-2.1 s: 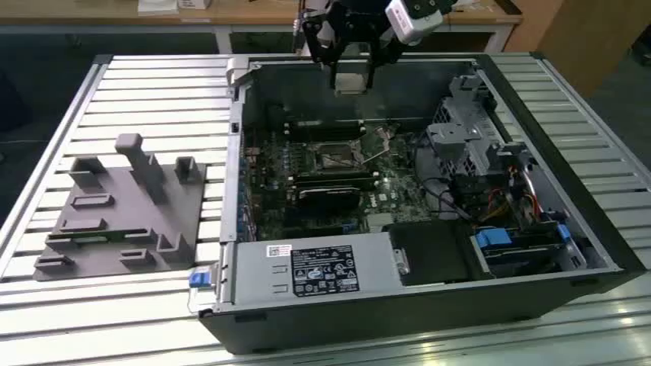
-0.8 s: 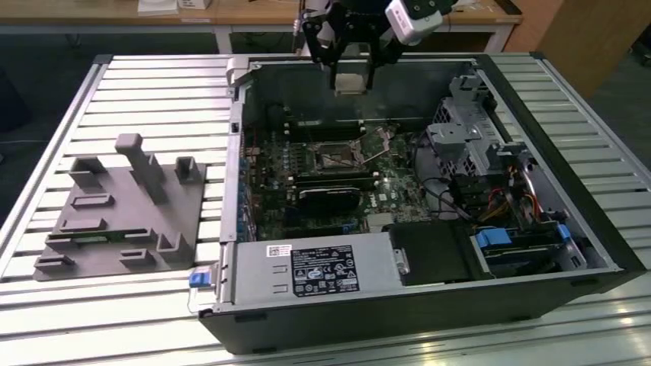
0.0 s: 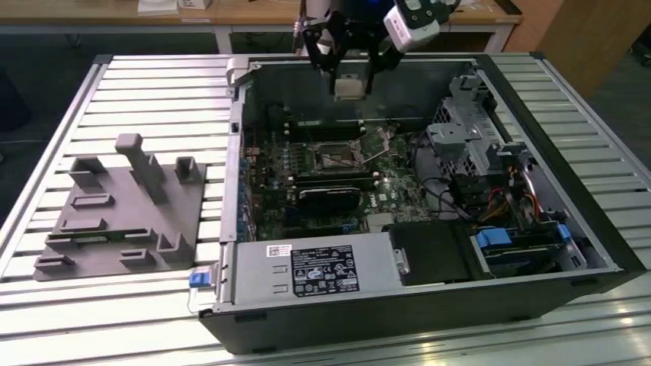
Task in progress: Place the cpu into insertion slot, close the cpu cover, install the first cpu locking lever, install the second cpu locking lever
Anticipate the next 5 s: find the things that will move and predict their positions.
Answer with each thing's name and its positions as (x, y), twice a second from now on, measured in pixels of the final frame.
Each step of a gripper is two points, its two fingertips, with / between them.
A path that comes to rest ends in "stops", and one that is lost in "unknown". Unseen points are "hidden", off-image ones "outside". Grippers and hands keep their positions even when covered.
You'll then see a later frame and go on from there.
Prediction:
silver square CPU: (349, 89) (348, 93) (348, 96) (348, 100) (347, 103) (347, 107) (346, 111) (346, 114) (345, 116) (345, 120) (344, 123)
gripper: (363, 102)/(334, 102) (363, 105)/(334, 105) (362, 108)/(334, 109) (362, 112)/(333, 112) (361, 115)/(333, 115) (361, 118)/(333, 119) (360, 121)/(332, 122) (360, 124)/(332, 125) (359, 126)/(332, 127) (359, 129)/(332, 129) (358, 132)/(331, 132)

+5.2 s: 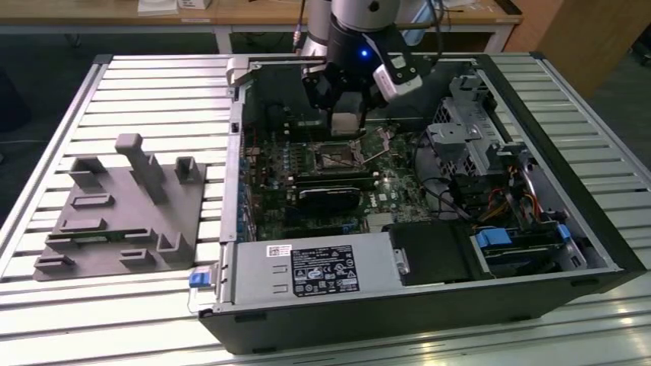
silver square CPU: (344, 124) (344, 126) (343, 129) (343, 131) (343, 134) (343, 137) (342, 140) (341, 142) stops
gripper: (358, 133)/(331, 133) (357, 135)/(331, 136) (357, 138)/(331, 138) (357, 140)/(331, 141) (356, 142)/(330, 143) (356, 145)/(330, 146) (355, 148)/(330, 149) stops

